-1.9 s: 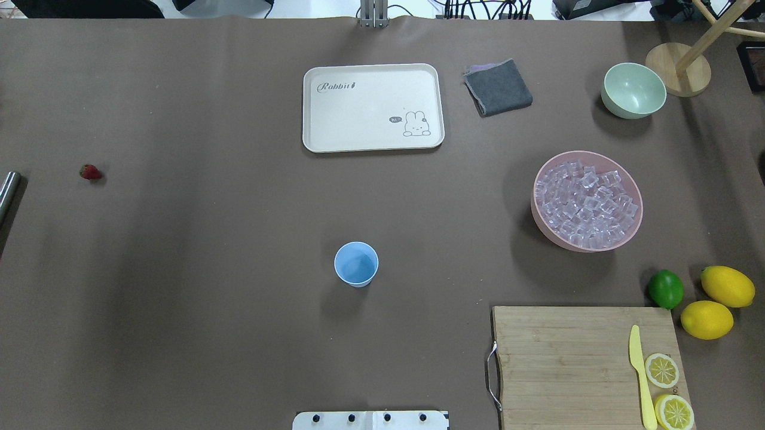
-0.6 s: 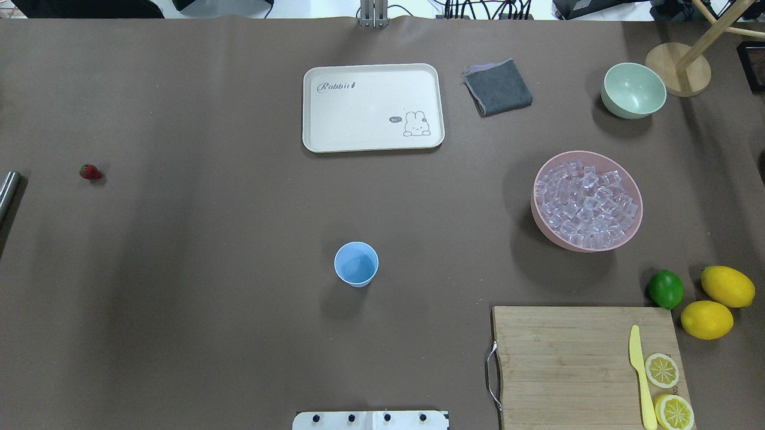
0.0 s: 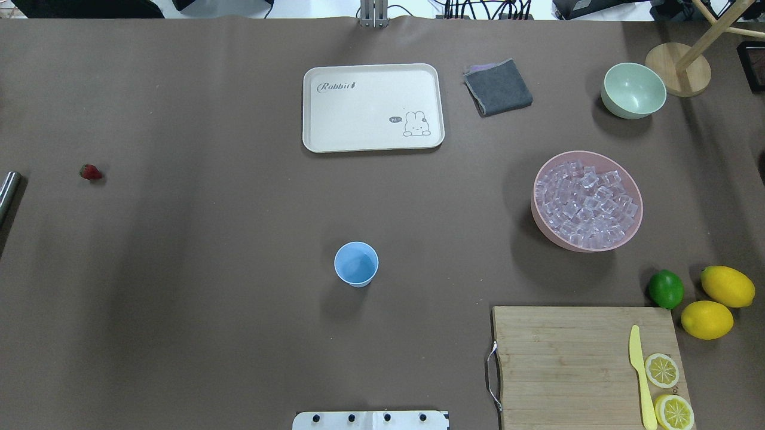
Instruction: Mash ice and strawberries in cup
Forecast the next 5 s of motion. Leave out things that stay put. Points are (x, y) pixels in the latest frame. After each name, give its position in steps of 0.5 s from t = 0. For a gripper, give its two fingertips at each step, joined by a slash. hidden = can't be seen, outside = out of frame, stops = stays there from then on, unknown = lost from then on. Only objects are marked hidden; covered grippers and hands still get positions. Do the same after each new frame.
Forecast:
robot's right gripper: outside outside outside (707, 102)/(755, 102) (599, 122)/(648, 126) (559, 161)/(605, 163) (561, 184)/(606, 186) (554, 193)/(599, 197) (551, 203)/(593, 206) (554, 210)/(581, 211) (561, 212)/(578, 213)

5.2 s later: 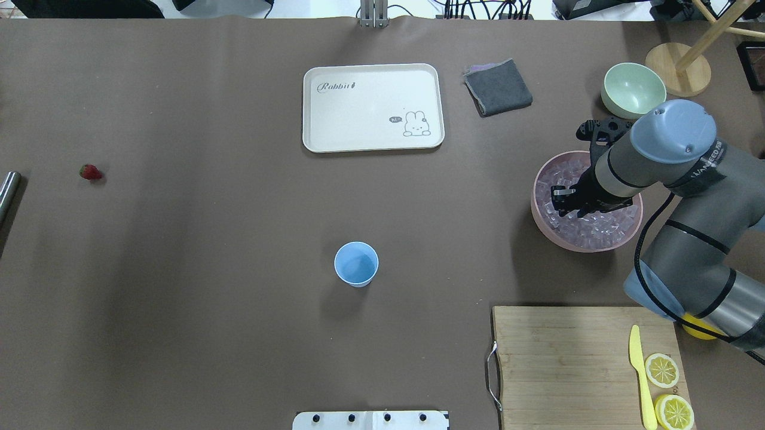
clear ice cube: (571, 214) (574, 198) (553, 179) (465, 206) (393, 241) hidden hidden hidden (356, 270) stops
robot's right gripper: (561, 213)/(576, 213) (563, 197)/(578, 199) (527, 176)/(543, 178) (452, 201)/(469, 203) (382, 242)/(399, 244) (356, 256)/(373, 256) (352, 261)/(369, 261) (343, 262)/(368, 262) (336, 256)/(380, 256) (411, 227)/(455, 224) (498, 210)/(540, 202)

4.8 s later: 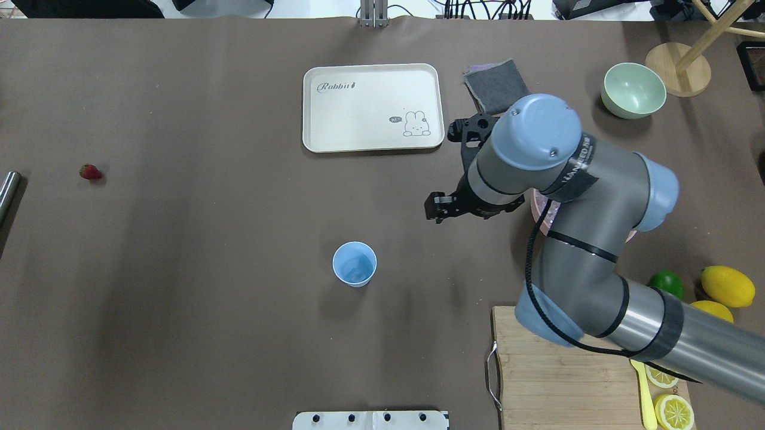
robot's right gripper: (470, 213)/(513, 207) (551, 209)/(593, 199) (582, 201)/(627, 195) (566, 188)/(614, 188) (568, 197)/(617, 199) (559, 222)/(605, 226) (559, 227)/(604, 232) (559, 228)/(597, 233) (555, 234)/(591, 239) (561, 237)/(594, 242) (563, 240)/(590, 244)

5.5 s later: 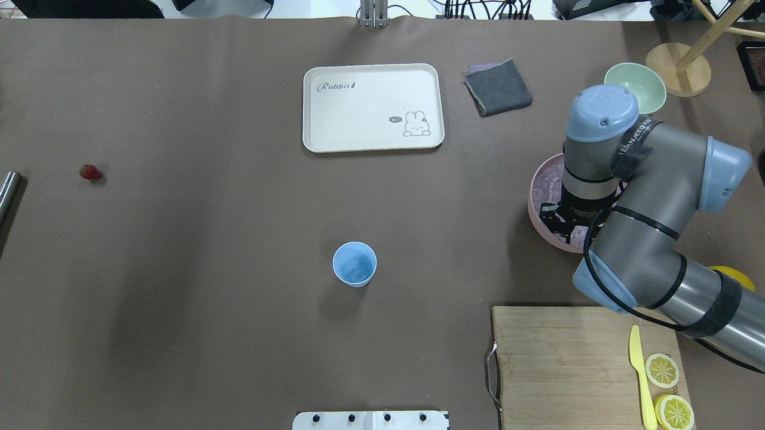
clear ice cube: (577, 238) (583, 224) (585, 210) (533, 195) (482, 200) (420, 216) (361, 237) (356, 248) (350, 258) (353, 263) (354, 264)
robot's right gripper: (570, 243)/(588, 245) (580, 230)/(593, 232) (569, 204)/(582, 205) (509, 196)/(522, 197) (447, 203)/(460, 204) (391, 219)/(403, 220) (346, 236)/(359, 238) (341, 249)/(354, 251) (343, 256)/(357, 258) (349, 244)/(387, 248) (441, 206)/(474, 209)

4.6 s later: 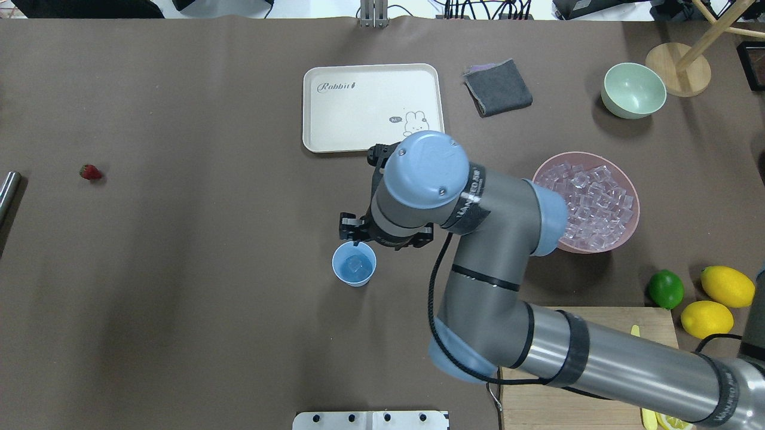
clear ice cube: (592, 239) (592, 239) hidden (592, 239) (592, 239) (592, 239) (592, 240) (591, 241) (591, 241) (590, 241) (581, 228)
robot's right gripper: (358, 241)/(396, 245) (450, 201)/(483, 204) (523, 186)/(558, 189) (555, 205)/(589, 205) (576, 223)/(610, 222) (582, 236)/(613, 235) (577, 245)/(600, 244) (579, 246)/(601, 245) (581, 246)/(596, 245) (583, 243)/(597, 242) (577, 231)/(591, 231)

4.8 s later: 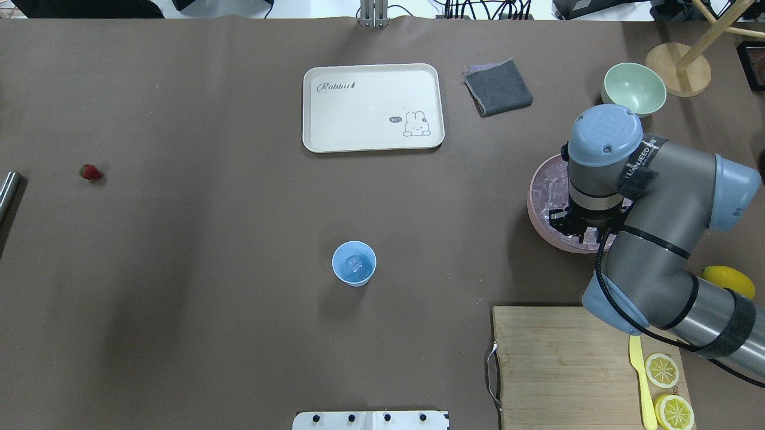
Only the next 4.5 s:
clear ice cube: (589, 238) (564, 208) (516, 208) (465, 212) (399, 227) hidden hidden (350, 274) stops
robot's right gripper: (582, 239)/(596, 238) (557, 209)/(571, 209) (498, 201)/(512, 201) (430, 213)/(444, 212) (367, 232)/(381, 230) (348, 253)/(361, 250) (343, 258)/(356, 256) (338, 252)/(374, 246) (385, 223)/(432, 219) (450, 183)/(495, 183)

